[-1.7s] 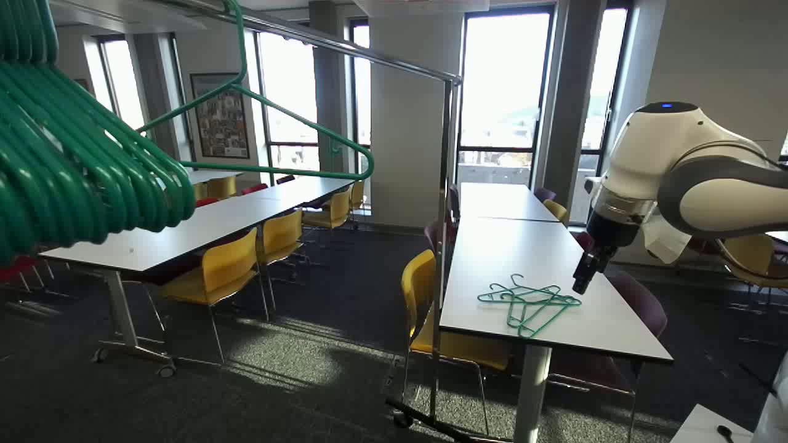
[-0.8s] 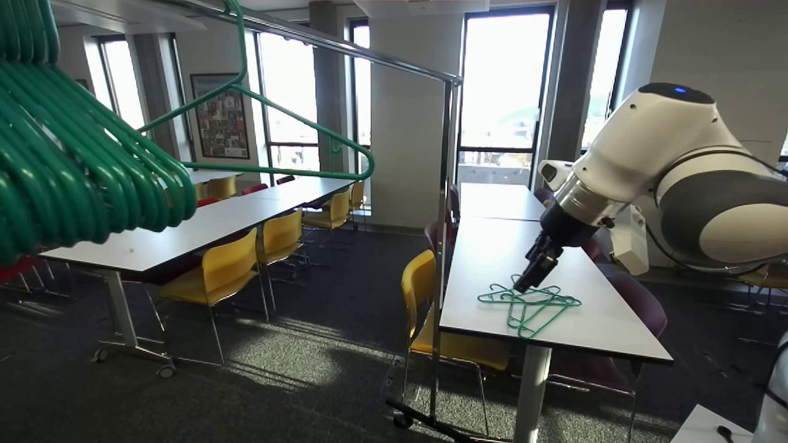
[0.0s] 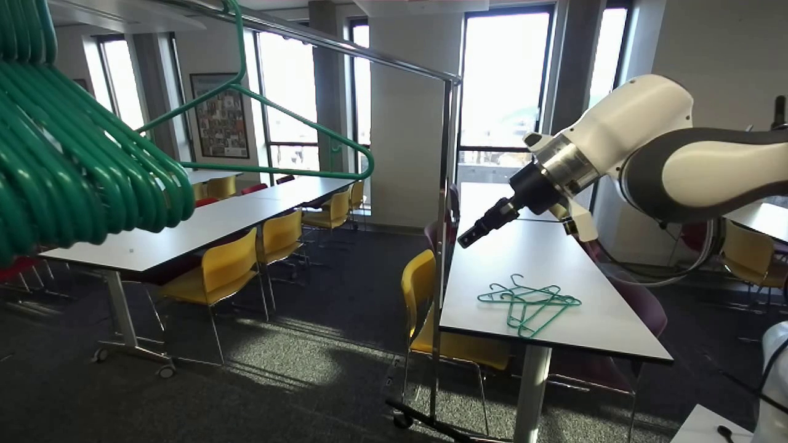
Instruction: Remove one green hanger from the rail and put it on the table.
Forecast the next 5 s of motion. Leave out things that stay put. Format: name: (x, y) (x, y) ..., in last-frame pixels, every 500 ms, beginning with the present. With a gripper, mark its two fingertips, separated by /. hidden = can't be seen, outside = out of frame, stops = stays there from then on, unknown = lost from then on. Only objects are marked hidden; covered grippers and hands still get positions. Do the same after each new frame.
gripper: (472, 235)/(460, 243) (458, 247)/(453, 251) (453, 235)/(454, 247) (443, 200)/(451, 224) (433, 168)/(439, 191) (430, 167)/(435, 191) (396, 99)/(388, 114) (343, 92)/(327, 104) (325, 91)/(305, 103) (328, 103)/(310, 116) (319, 116)/(307, 127)

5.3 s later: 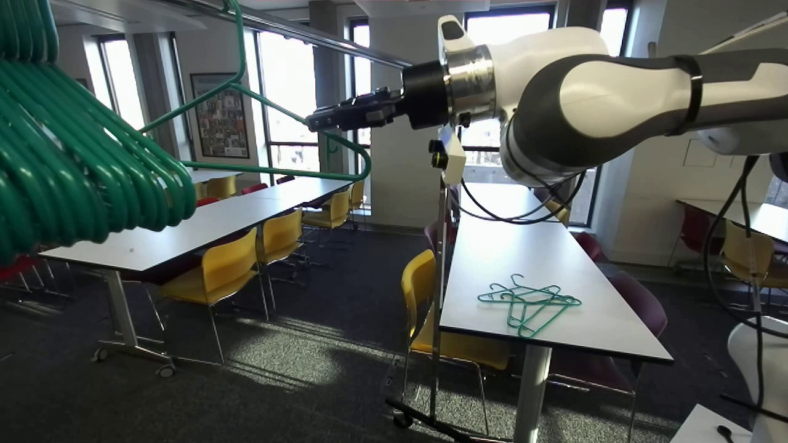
green plastic hanger: (246, 121) (248, 122) (250, 122) (248, 123) (246, 123) (247, 123) (249, 121) (243, 120) (231, 114) (247, 94) (268, 72)
gripper: (316, 117)/(308, 123) (315, 118)/(315, 118) (316, 116)/(316, 116) (324, 109)/(315, 117) (329, 120)/(318, 136) (328, 125)/(318, 143) (330, 125)/(321, 147) (321, 133)/(315, 145) (318, 135)/(317, 138) (321, 128)/(320, 130) (349, 73)/(347, 74)

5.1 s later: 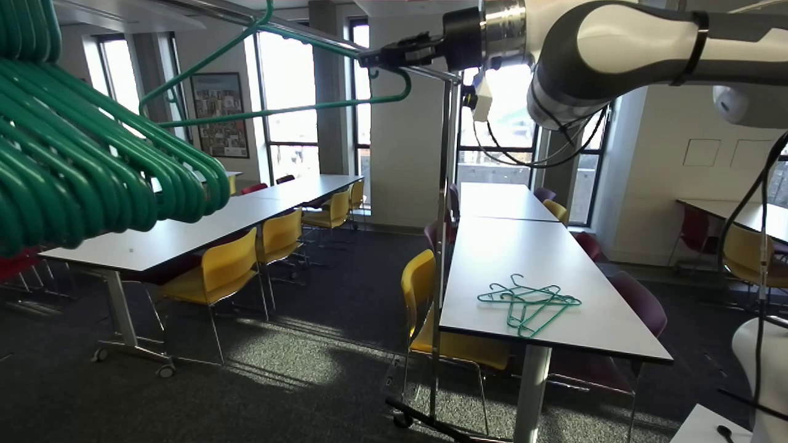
green plastic hanger: (273, 66) (316, 74) (359, 91) (403, 114) (481, 199) (540, 221) (597, 234) (593, 224) (585, 224) (567, 228) (563, 215)
gripper: (360, 60)/(359, 61) (387, 57)/(386, 58) (424, 81)/(423, 82) (472, 99)/(471, 99) (524, 173)/(523, 174) (596, 222)/(595, 225) (621, 207)/(620, 210) (608, 200)/(607, 203) (591, 202)/(592, 205) (574, 208)/(575, 210) (567, 200)/(567, 203)

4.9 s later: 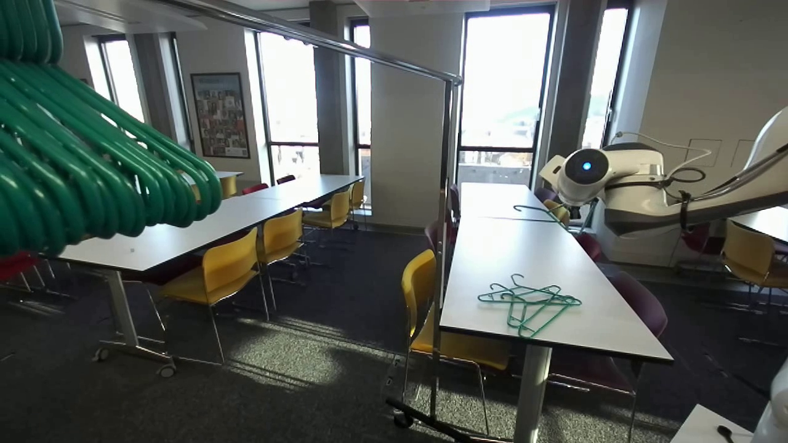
green plastic hanger: (563, 213) (563, 228) (560, 246) (553, 256) (546, 260) (541, 263) (535, 265) (533, 272) (533, 279) (534, 285) (536, 291)
gripper: (569, 200)/(569, 203) (560, 216)/(560, 219) (561, 239)/(561, 242) (547, 239)/(547, 241) (533, 248)/(533, 251) (525, 266)/(524, 268) (531, 262)/(531, 264) (534, 256)/(533, 258) (531, 262)/(531, 264) (532, 269)/(532, 272) (532, 266)/(531, 280)

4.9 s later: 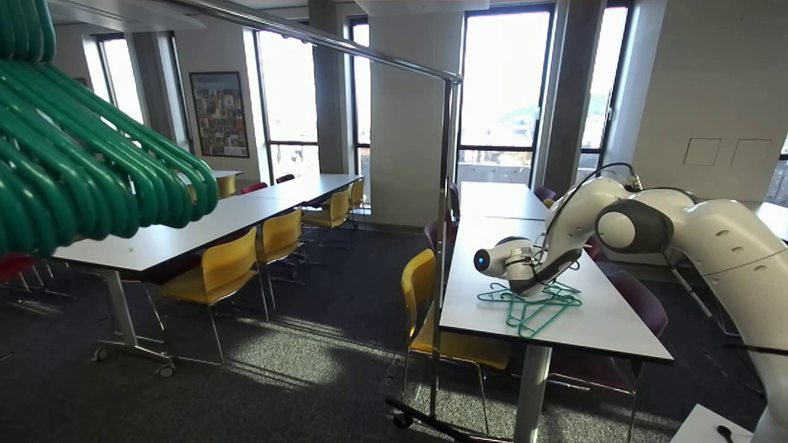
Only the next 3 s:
gripper: (532, 267)/(531, 278) (531, 272)/(528, 294) (529, 287)/(520, 305) (519, 286)/(506, 296) (503, 251)/(491, 262) (509, 232)/(500, 248) (541, 244)/(536, 257)

